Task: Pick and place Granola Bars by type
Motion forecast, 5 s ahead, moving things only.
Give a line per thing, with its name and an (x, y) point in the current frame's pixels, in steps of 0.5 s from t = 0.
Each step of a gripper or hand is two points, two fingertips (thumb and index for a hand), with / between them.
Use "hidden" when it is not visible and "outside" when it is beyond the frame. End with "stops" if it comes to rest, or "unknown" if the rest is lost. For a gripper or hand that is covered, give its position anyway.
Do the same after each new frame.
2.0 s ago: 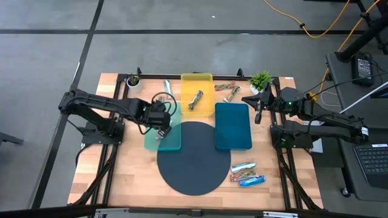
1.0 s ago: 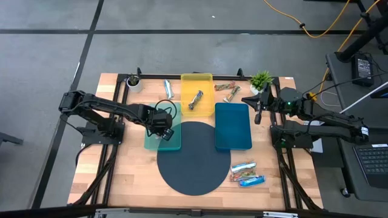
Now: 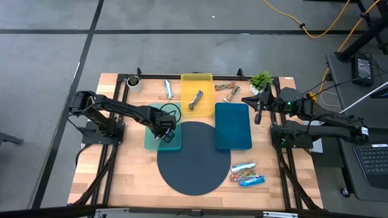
robot's left gripper: (161, 132)/(162, 133) (162, 131)/(165, 133) (165, 114)/(171, 118) (172, 95)/(178, 97) (166, 79)/(172, 80) (172, 84)/(177, 86) (170, 86)/(177, 89) (165, 82)/(174, 85) (164, 88)/(173, 91) (166, 91)/(173, 94) (168, 91)/(170, 92)

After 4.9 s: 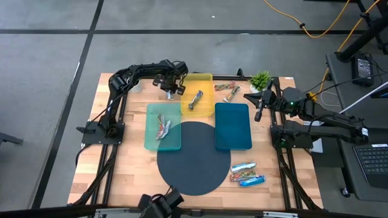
silver and orange granola bar: (169, 90) (176, 79) (179, 75) (179, 77) (178, 77) (183, 78) (193, 81) (197, 82) (200, 83) stops
robot's left gripper: (168, 92)/(170, 93) (171, 82)/(172, 83) (184, 77)/(184, 78) (180, 80)/(180, 80) (178, 82)/(178, 83) (182, 79)/(181, 80) (194, 86)/(194, 86) (197, 85)/(197, 86) (199, 87)/(199, 88) stops
robot's right gripper: (244, 96)/(244, 95) (244, 96)/(244, 95) (244, 96)/(244, 95) (244, 96)/(244, 95) (244, 96)/(244, 95) (244, 96)/(244, 95) (244, 95)/(244, 94) (233, 95)/(236, 88) (222, 88)/(224, 80) (206, 86)/(207, 77) (200, 84)/(200, 75)

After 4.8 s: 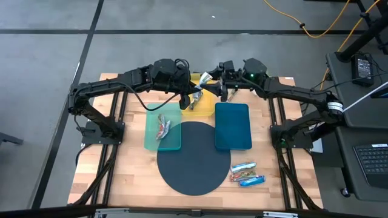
silver and orange granola bar: (201, 85) (202, 86) (203, 87) (211, 92) (221, 97) (236, 103) (241, 116) (239, 121) (237, 123) (233, 123) (230, 123)
robot's left gripper: (200, 88)/(200, 89) (200, 88)/(200, 89) (200, 88)/(200, 89) (189, 79)/(191, 86) (189, 79)/(191, 86) (190, 79)/(192, 86) (194, 83)/(196, 90) stops
robot's right gripper: (201, 85)/(201, 75) (200, 82)/(200, 77) (200, 82)/(200, 79) (201, 84)/(201, 81) (221, 93)/(221, 89) (236, 102)/(236, 99) (236, 114)/(238, 112) (235, 118)/(237, 116) (234, 119)/(236, 117) (229, 119)/(233, 113) (230, 118)/(232, 110)

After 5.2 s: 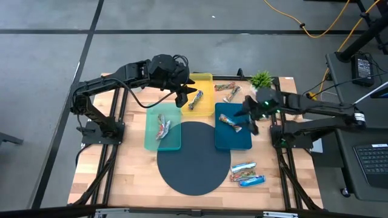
silver and light blue granola bar: (243, 167) (243, 167) (243, 167) (243, 167) (243, 167) (243, 167) (243, 166) (238, 168) (238, 157) (245, 143) (246, 135)
robot's left gripper: (194, 83)/(196, 90) (194, 84)/(196, 90) (191, 87)/(192, 93) (192, 95)/(193, 102) (193, 105)/(194, 111) (198, 109)/(199, 115) stops
robot's right gripper: (235, 126)/(234, 117) (243, 153)/(240, 143) (241, 172)/(240, 163) (246, 178)/(246, 167) (248, 175)/(246, 162) (247, 170)/(247, 159) (247, 168)/(247, 161) (243, 169)/(243, 169) (236, 160)/(236, 160) (245, 143)/(245, 142) (241, 132)/(241, 131)

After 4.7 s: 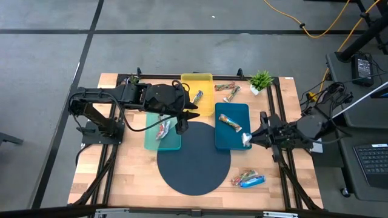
silver and light blue granola bar: (248, 139) (245, 132) (242, 126) (239, 119) (234, 125) (231, 127) (229, 129) (229, 129) (230, 132) stops
human hand: outside outside outside outside outside outside outside (50, 74)/(55, 79) (42, 97)/(50, 101) outside outside
robot's right gripper: (245, 140)/(245, 139) (237, 131)/(238, 130) (239, 131)/(239, 131) (243, 123)/(243, 122) (239, 127)/(240, 126) (236, 130)/(236, 129) (233, 132)/(233, 132) (234, 133)/(235, 132) (234, 133)/(236, 131) (234, 133)/(237, 129) (235, 124)/(238, 120)

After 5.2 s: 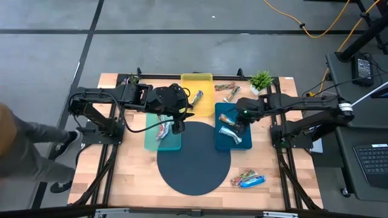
robot's right gripper: (236, 123)/(239, 119) (238, 125)/(241, 121) (239, 133)/(242, 128) (242, 134)/(244, 128) (248, 151)/(248, 144) (248, 173)/(247, 166) (244, 178)/(243, 171) (249, 179)/(248, 165) (248, 180)/(245, 168) (246, 179)/(244, 171) (249, 169)/(249, 168)

